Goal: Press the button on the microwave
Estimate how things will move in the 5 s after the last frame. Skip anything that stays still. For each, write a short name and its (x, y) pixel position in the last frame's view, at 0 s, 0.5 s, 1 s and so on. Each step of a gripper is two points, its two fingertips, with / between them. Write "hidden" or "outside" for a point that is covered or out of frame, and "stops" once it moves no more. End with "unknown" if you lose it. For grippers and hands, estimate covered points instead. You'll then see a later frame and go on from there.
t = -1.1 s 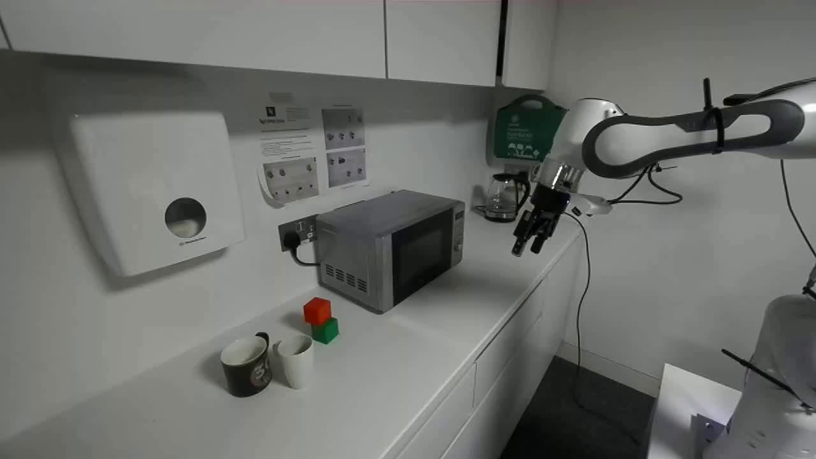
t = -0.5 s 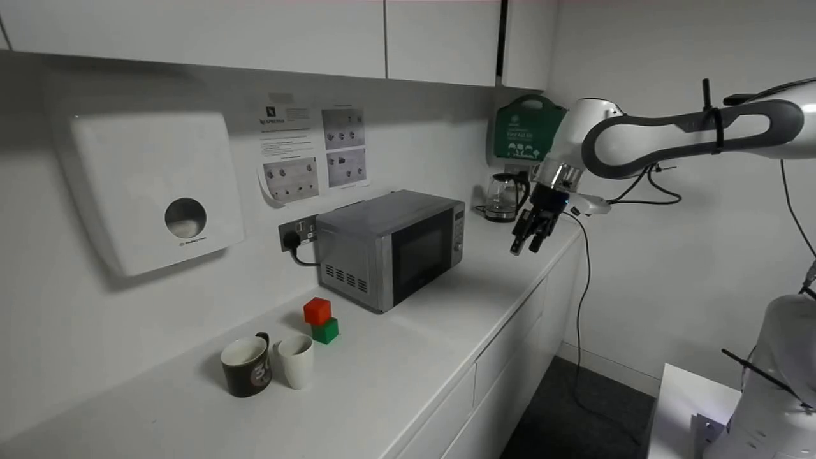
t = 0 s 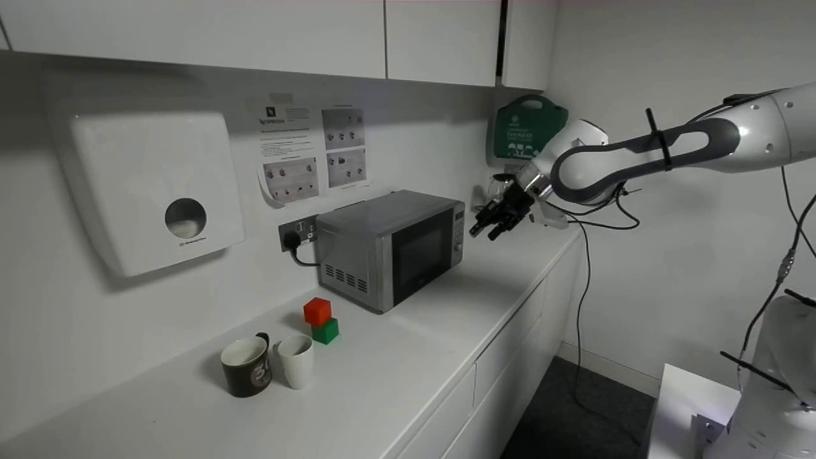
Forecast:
gripper: (490, 237)/(472, 235) (471, 249)/(464, 247) (459, 244)/(459, 244) (453, 244)/(453, 244) (460, 244)/(460, 244) (465, 237)/(465, 237) (461, 230)/(460, 230) (463, 238)/(462, 238) stops

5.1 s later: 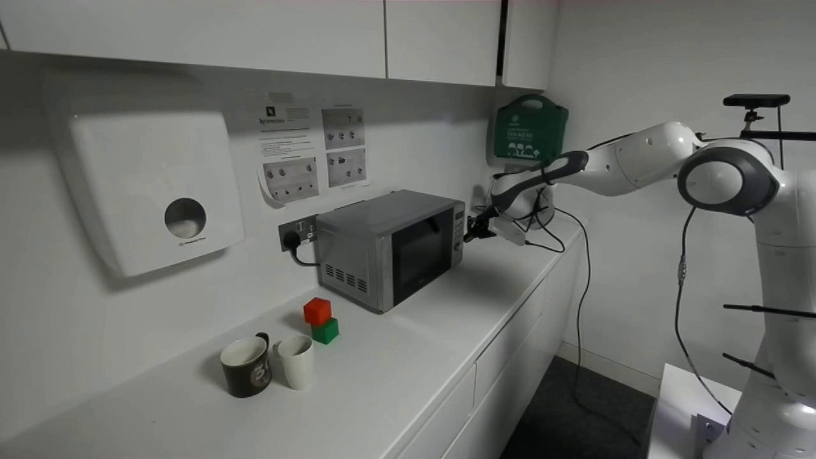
gripper: (465, 241)/(465, 241) (463, 247)/(463, 247) (463, 250)/(463, 250) (464, 249)/(463, 249) (463, 238)/(463, 238) (460, 235)/(459, 235) (460, 236)/(460, 236) (461, 236)/(460, 236) (478, 237)/(478, 237) (497, 232)/(497, 232) (509, 244)/(509, 244)

